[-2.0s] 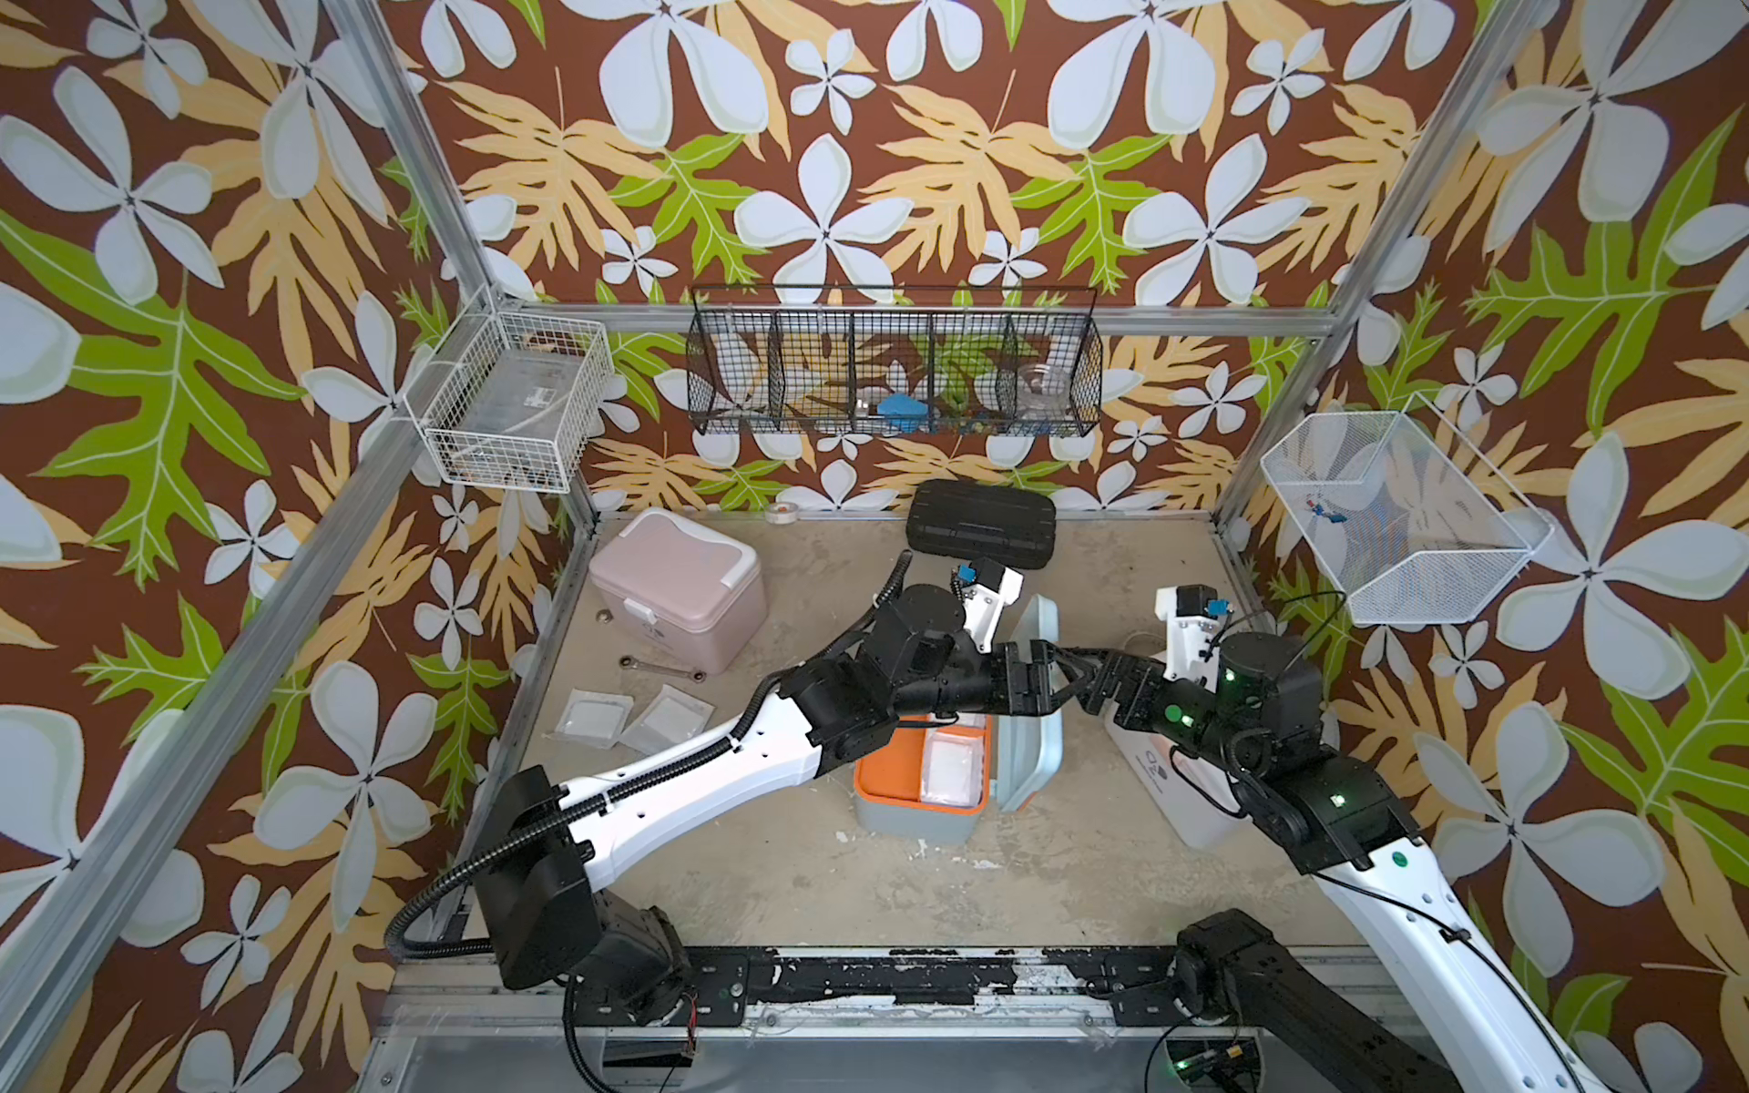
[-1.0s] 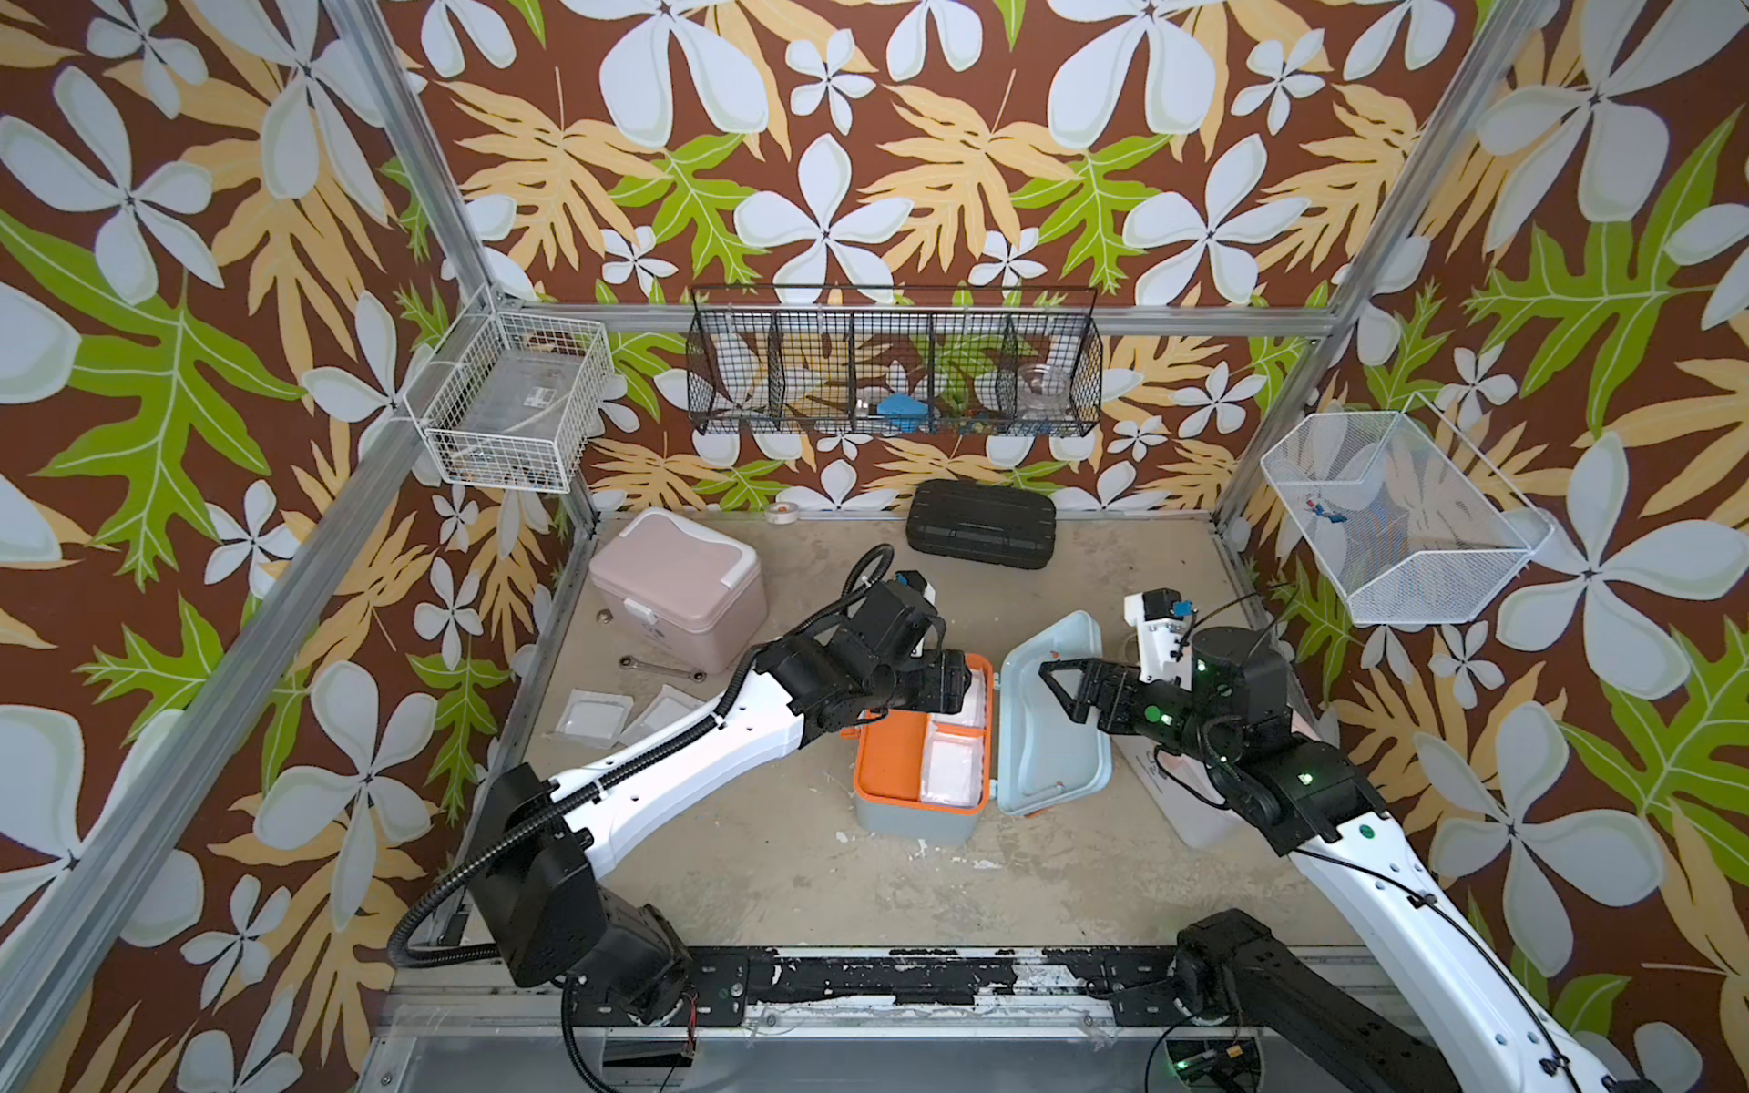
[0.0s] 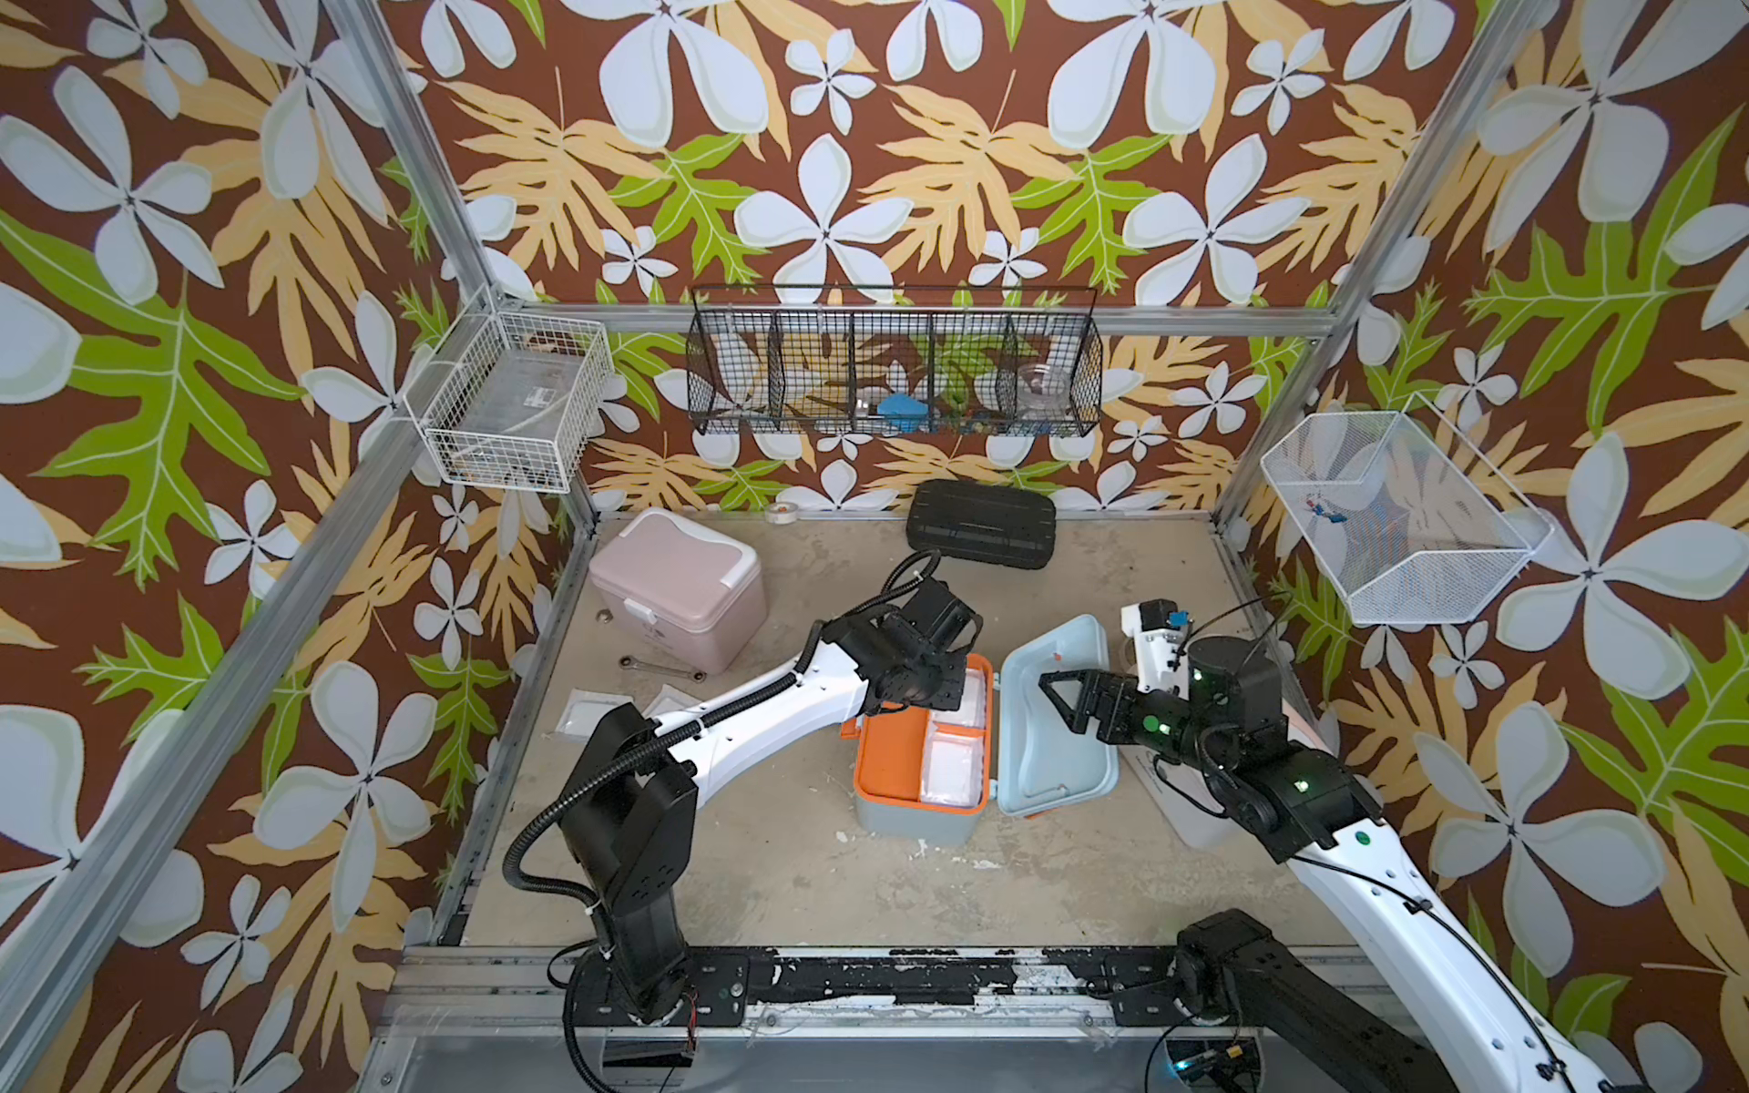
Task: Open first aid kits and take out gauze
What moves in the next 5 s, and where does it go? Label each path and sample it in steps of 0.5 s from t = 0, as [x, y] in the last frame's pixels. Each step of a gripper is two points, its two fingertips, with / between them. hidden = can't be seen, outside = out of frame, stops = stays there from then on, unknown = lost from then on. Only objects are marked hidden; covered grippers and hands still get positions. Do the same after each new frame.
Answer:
white gauze packet: [959, 700] [954, 692] [925, 671] [864, 654] [817, 677] [769, 700] [755, 714] [749, 724] stops
robot's left gripper: [934, 683]/[953, 686] [946, 667]/[948, 668] [931, 646]/[933, 646] [798, 641]/[800, 640] [743, 692]/[744, 691] [733, 704]/[733, 702] [724, 721]/[725, 719] [714, 743]/[727, 713] [752, 699]/[804, 656] [875, 708]/[936, 711] [891, 741]/[926, 748]

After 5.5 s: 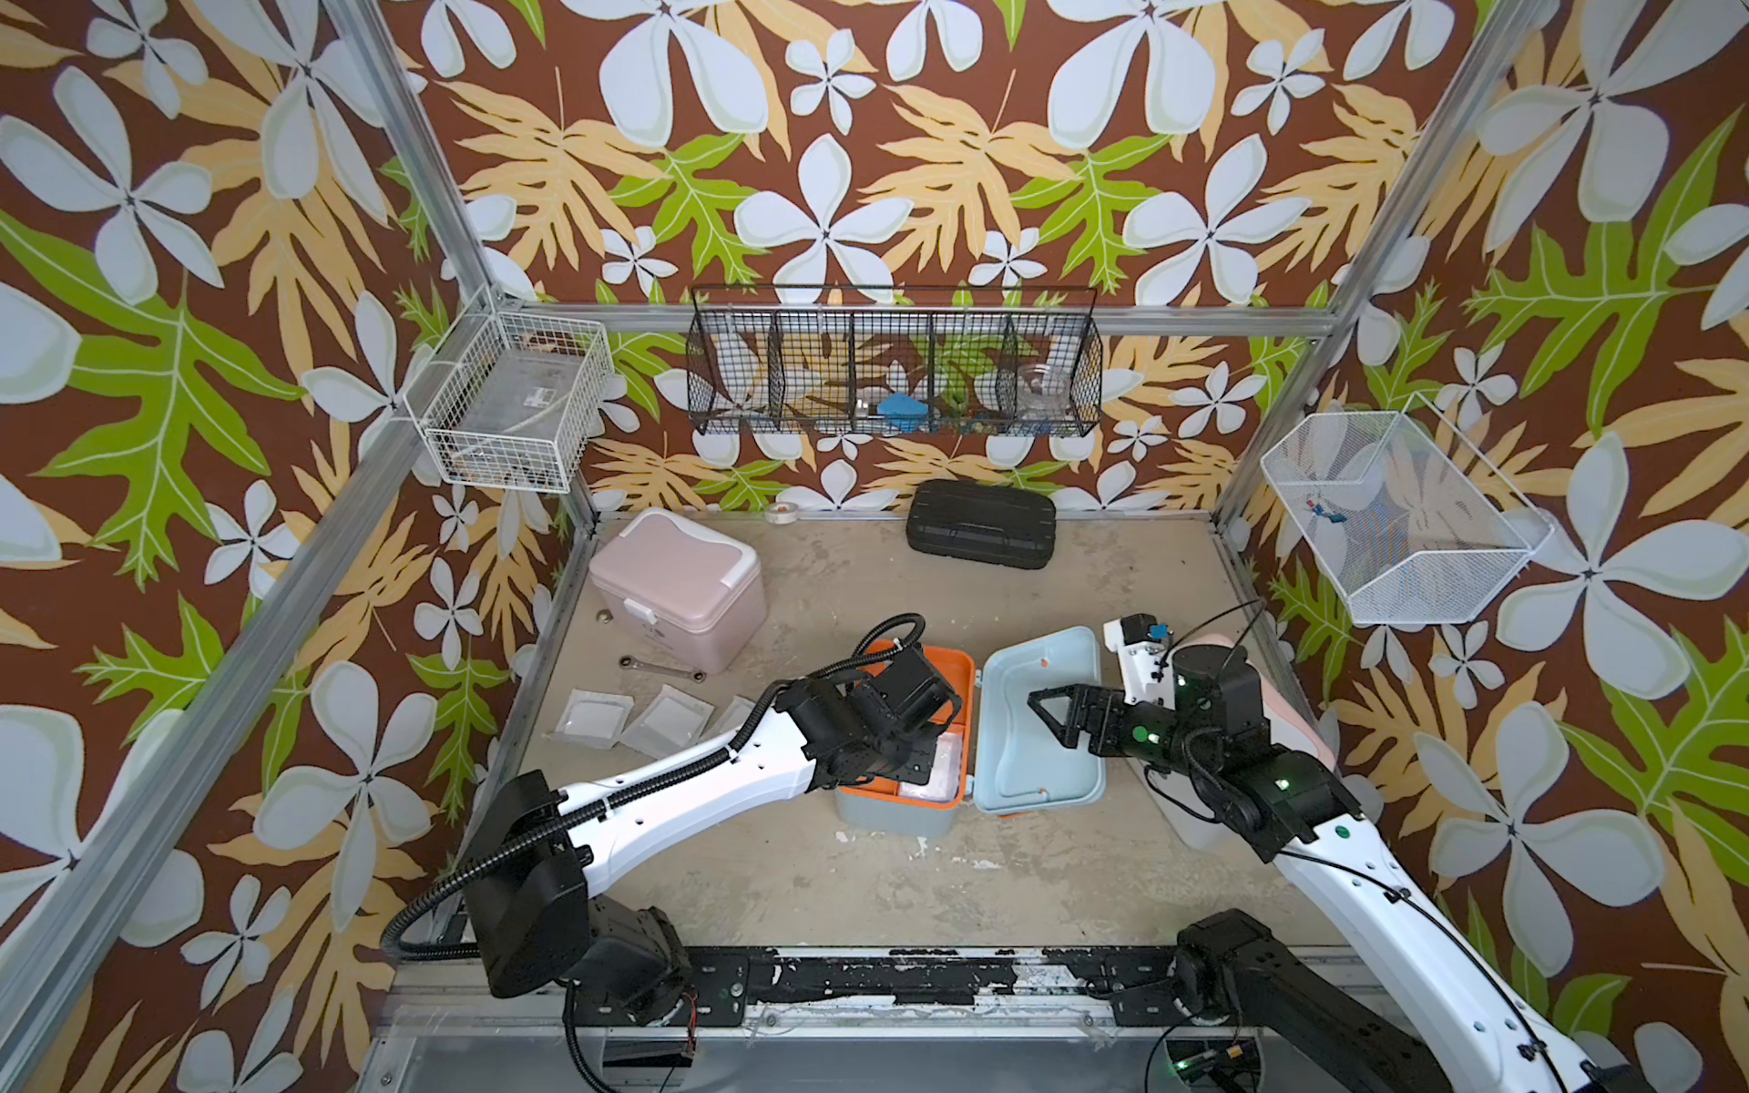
white gauze packet: [929, 765] [926, 757] [878, 722] [823, 692] [737, 688] [644, 713] [593, 730] hidden hidden hidden [566, 817]
robot's left gripper: [910, 751]/[913, 751] [913, 731]/[916, 731] [867, 696]/[869, 696] [794, 683]/[796, 682] [709, 682]/[710, 681] [596, 713]/[597, 710] [545, 791]/[545, 789] [541, 809]/[542, 807] [523, 818]/[538, 767] [608, 722]/[664, 663] [801, 683]/[864, 673]

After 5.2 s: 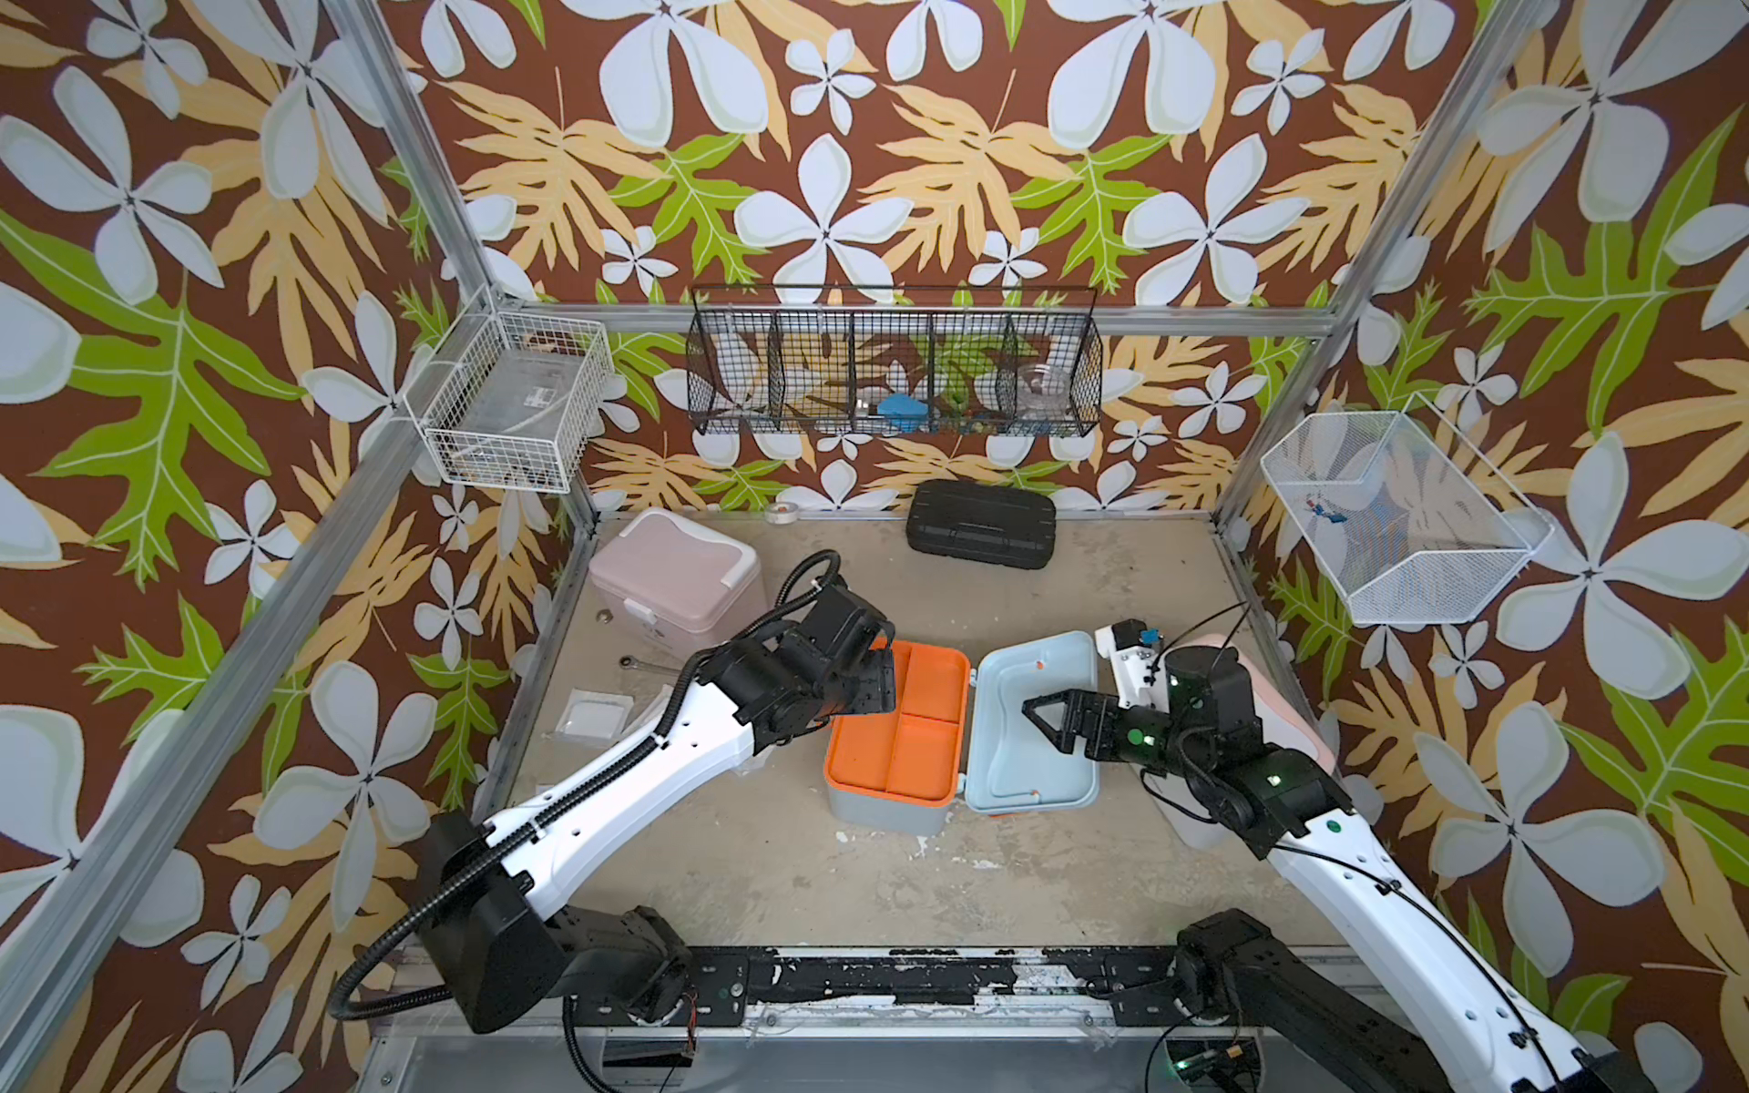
orange divided tray: [899, 721] [898, 721] [897, 722] [900, 724] [905, 715] [880, 692] [788, 670] [736, 668] [732, 675] [793, 683] [854, 692]
robot's left gripper: [833, 681]/[889, 678] [880, 682]/[913, 686] [897, 694]/[912, 697] [911, 691]/[914, 691] [914, 679]/[917, 679] [904, 651]/[907, 651] [781, 620]/[784, 619] [716, 654]/[718, 652] [721, 637]/[722, 635] [748, 633]/[750, 631] [840, 626]/[842, 626]

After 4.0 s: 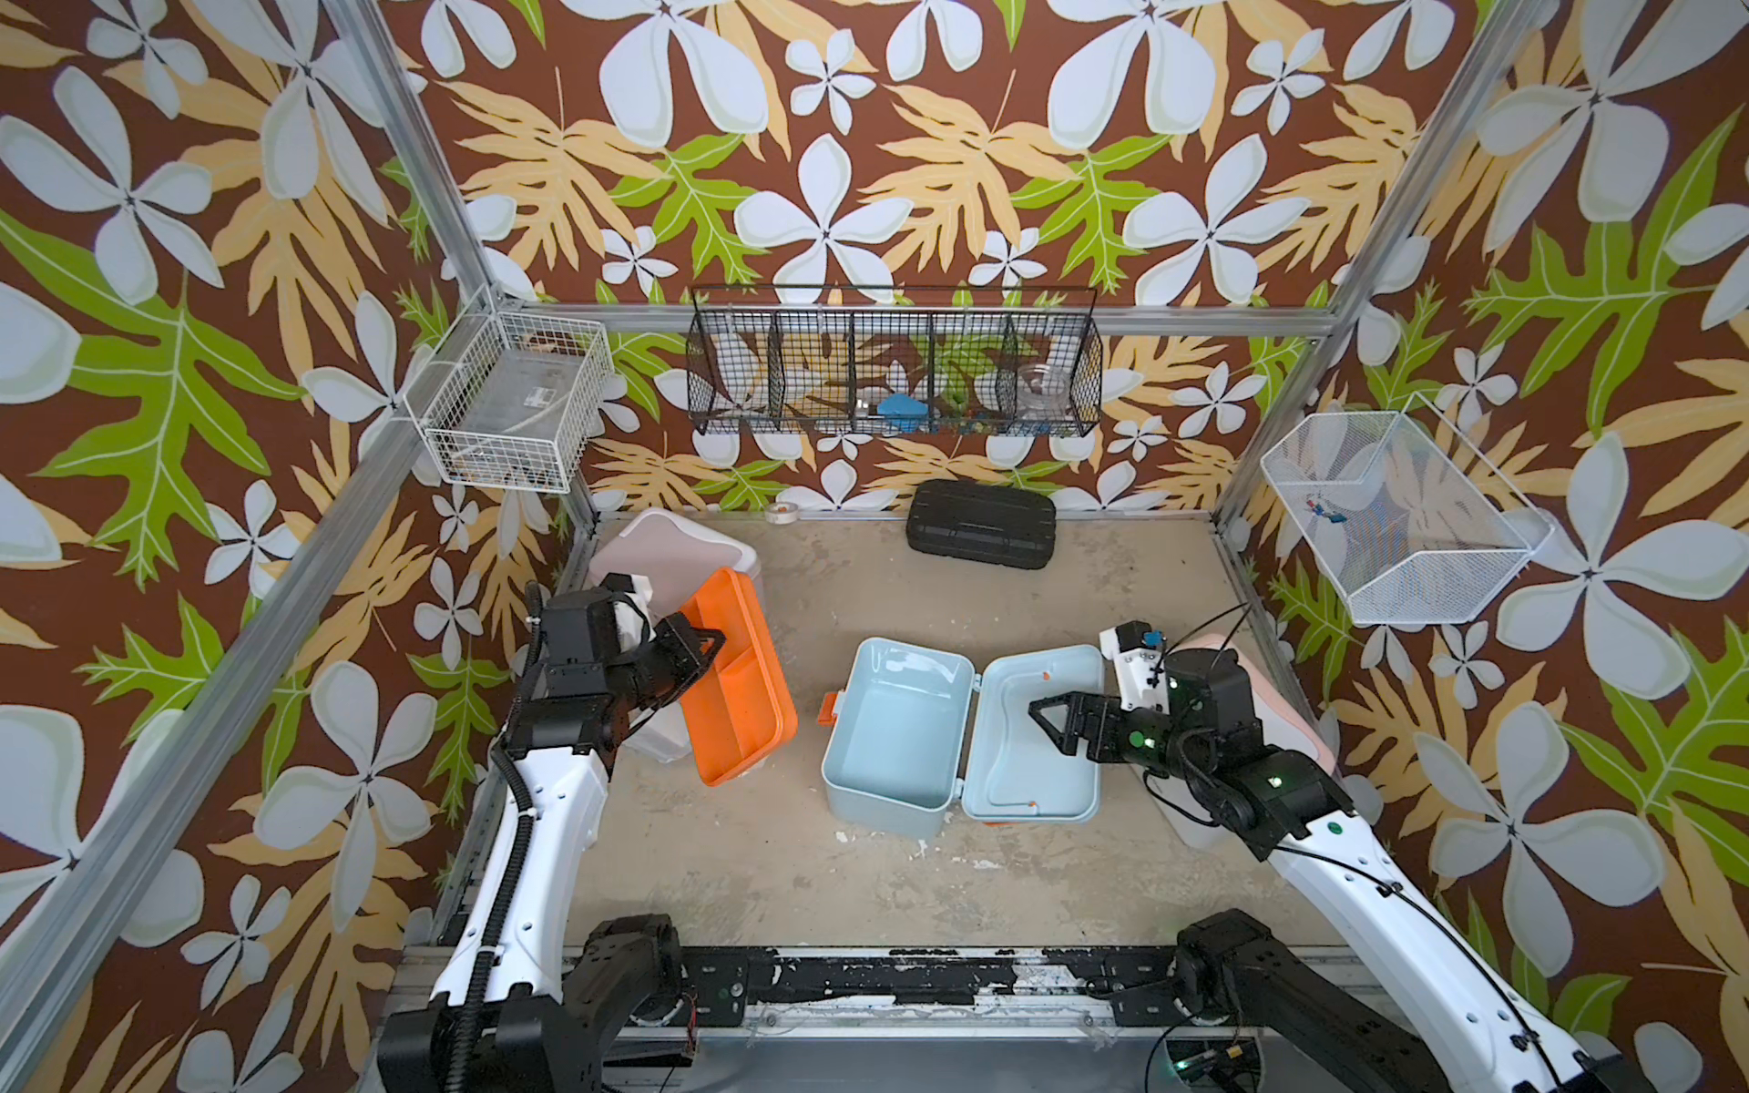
orange divided tray: [732, 675] [793, 683] [854, 692] [898, 706] [902, 720] [899, 727] stops
robot's left gripper: [721, 637]/[722, 635] [748, 633]/[750, 631] [840, 626]/[842, 626] [909, 662]/[911, 662] [908, 681]/[910, 682] [911, 689]/[913, 689] [912, 687]/[914, 687] [910, 689]/[912, 689] [908, 691]/[910, 691] [905, 698]/[909, 698] [850, 681]/[917, 685]

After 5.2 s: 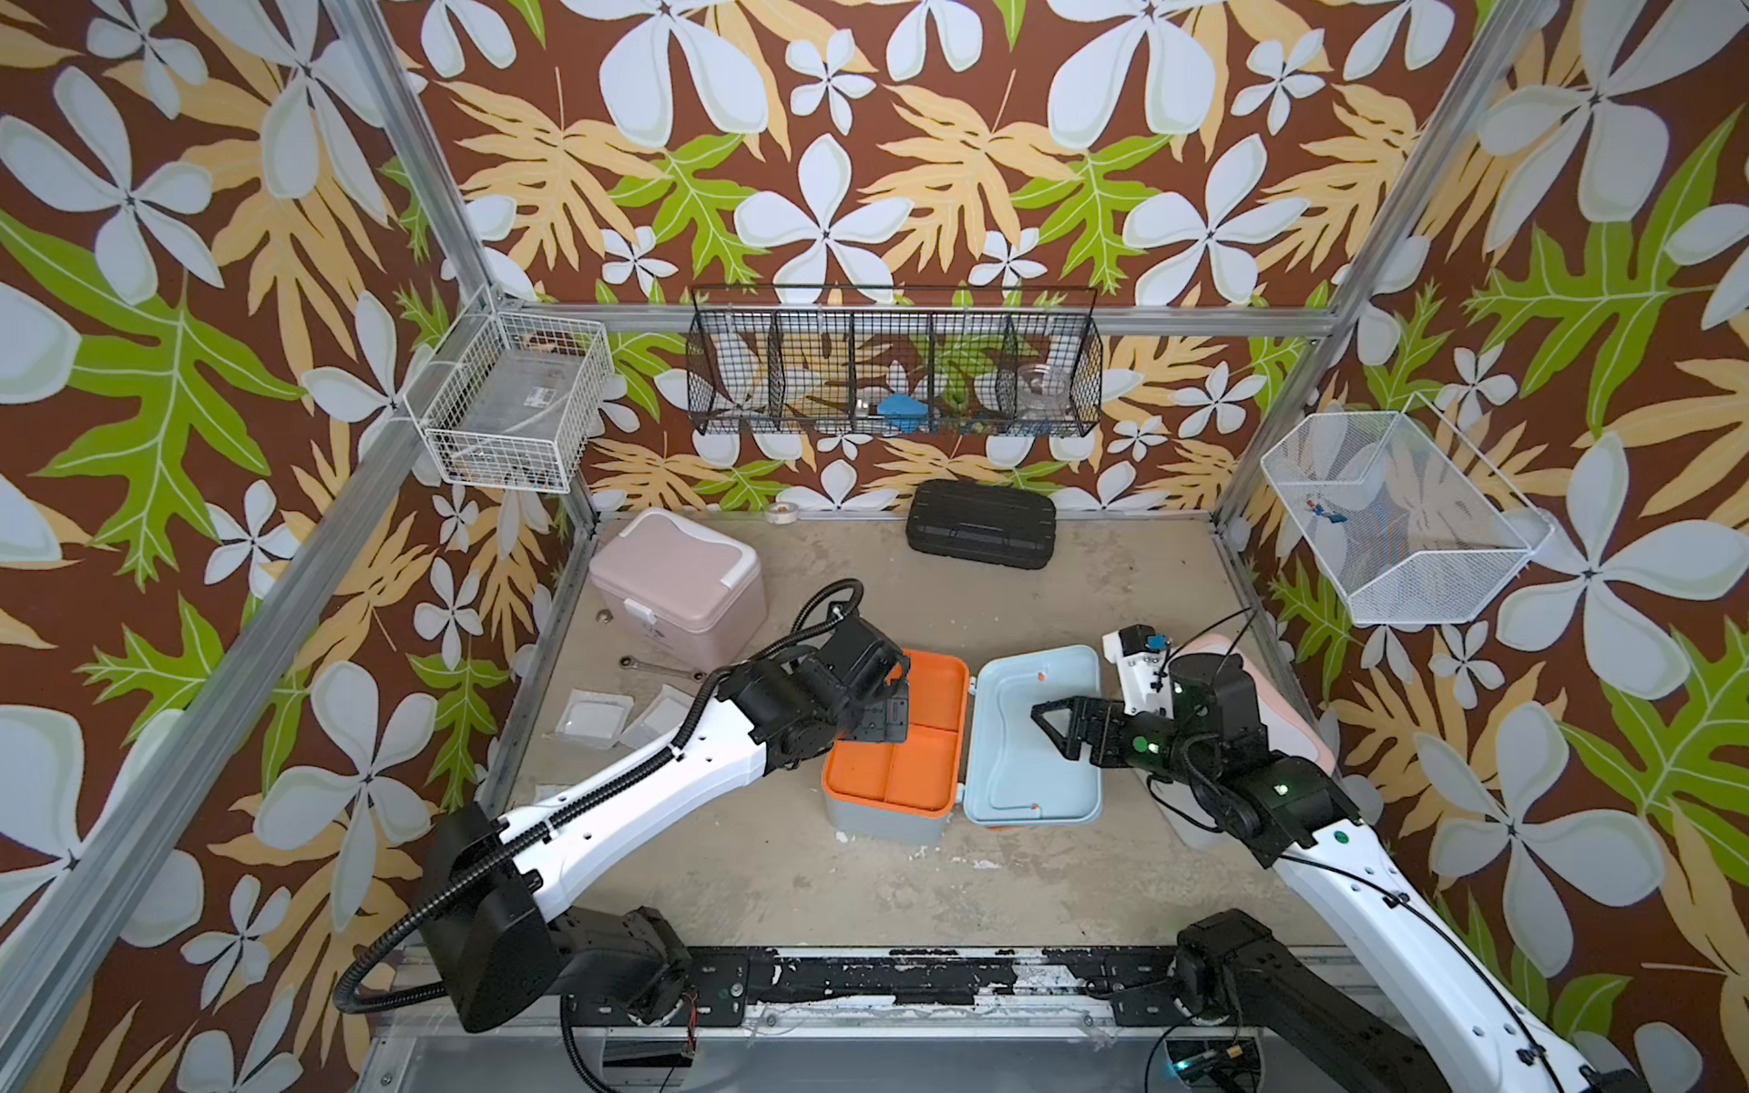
orange divided tray: [896, 732] [899, 730] [940, 732] [976, 735] hidden hidden hidden hidden hidden hidden hidden
robot's left gripper: [822, 702]/[898, 705] [821, 770]/[892, 772] [876, 775]/[943, 778] [913, 770]/[977, 776] [878, 767]/[944, 771] [843, 750]/[908, 747] [873, 708]/[940, 707] [912, 679]/[973, 681] [878, 681]/[943, 682] [859, 727]/[907, 714] [896, 740]/[929, 721]
robot's right gripper: [1034, 711]/[1079, 714] [1034, 706]/[1079, 709] [1043, 689]/[1088, 691] [1023, 689]/[1055, 682] [984, 700]/[1016, 690] [967, 725]/[1006, 722] [1002, 707]/[1049, 704] [1018, 721]/[1070, 716] [1014, 724]/[1072, 720] [1006, 703]/[1065, 698] [994, 723]/[1051, 719]

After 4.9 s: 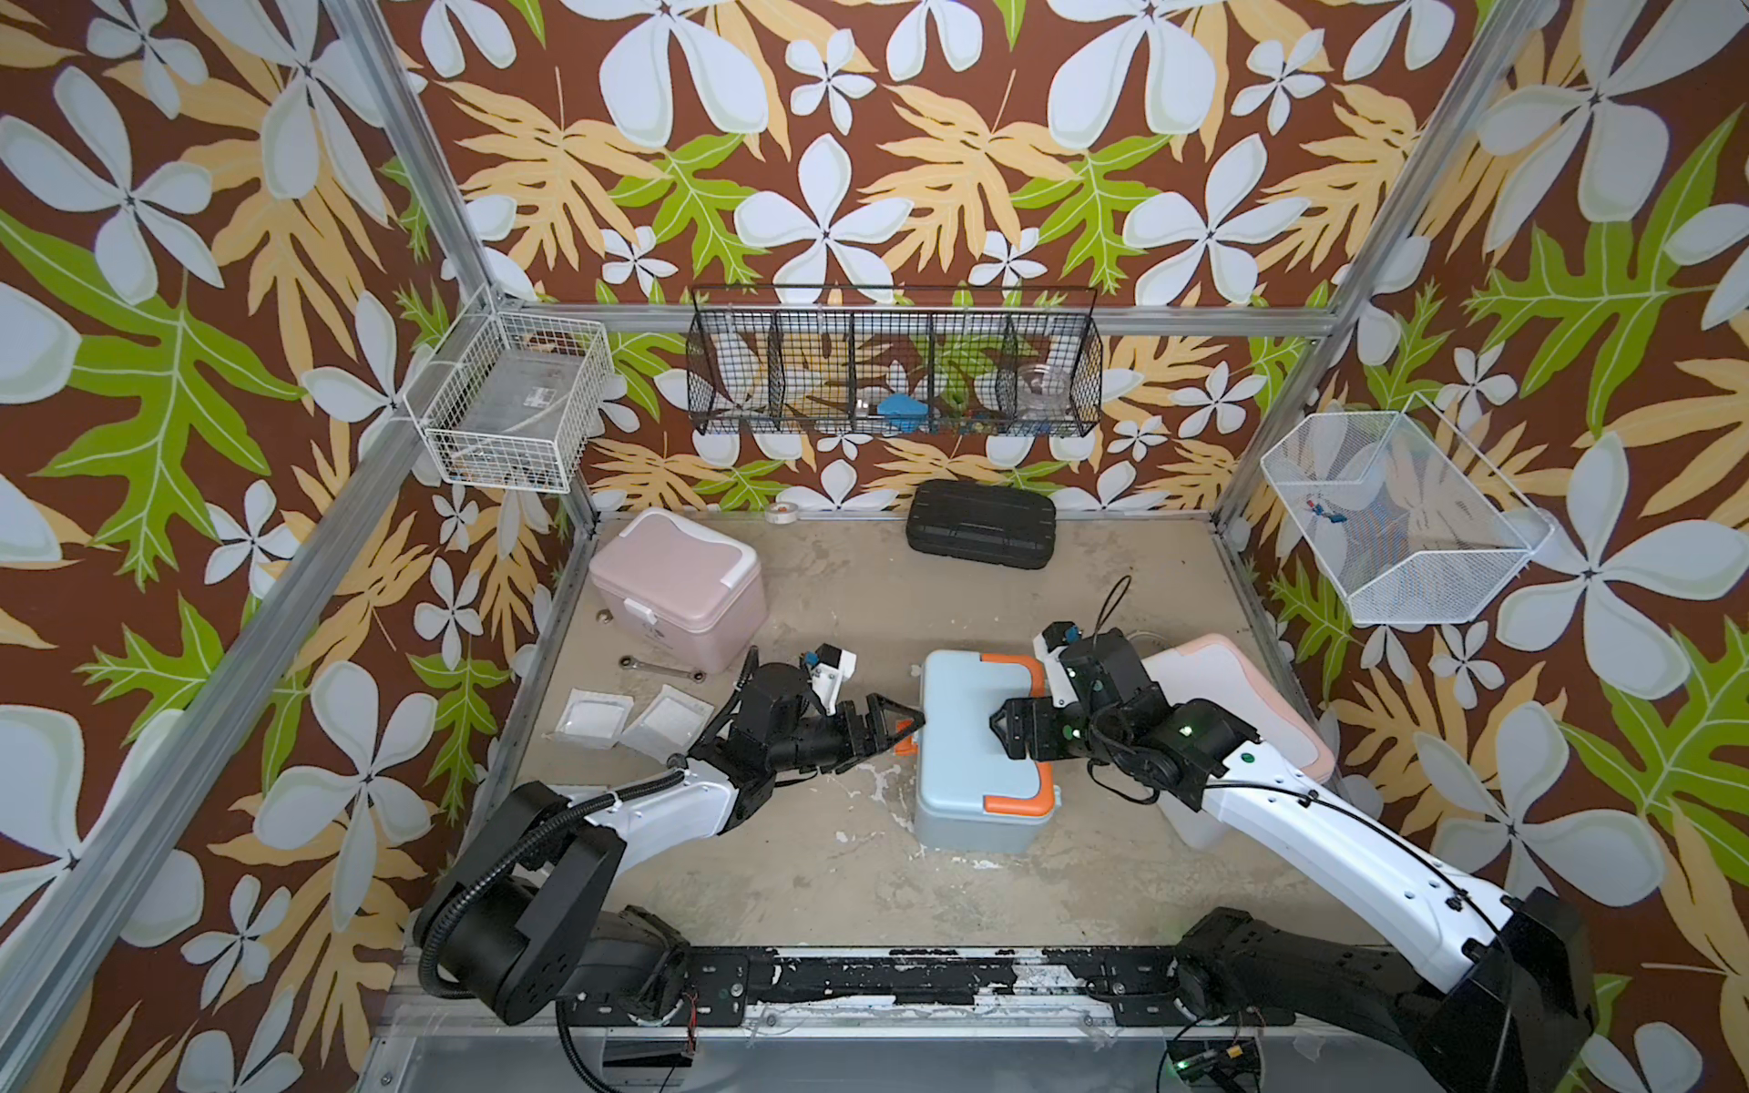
robot's left gripper: [888, 738]/[922, 719] [913, 741]/[942, 720] [910, 730]/[939, 711] [905, 738]/[937, 717] [924, 739]/[946, 714] [915, 738]/[935, 710] [906, 732]/[925, 706] [885, 702]/[925, 683] [898, 720]/[954, 711] [909, 723]/[965, 715] [912, 728]/[968, 720]

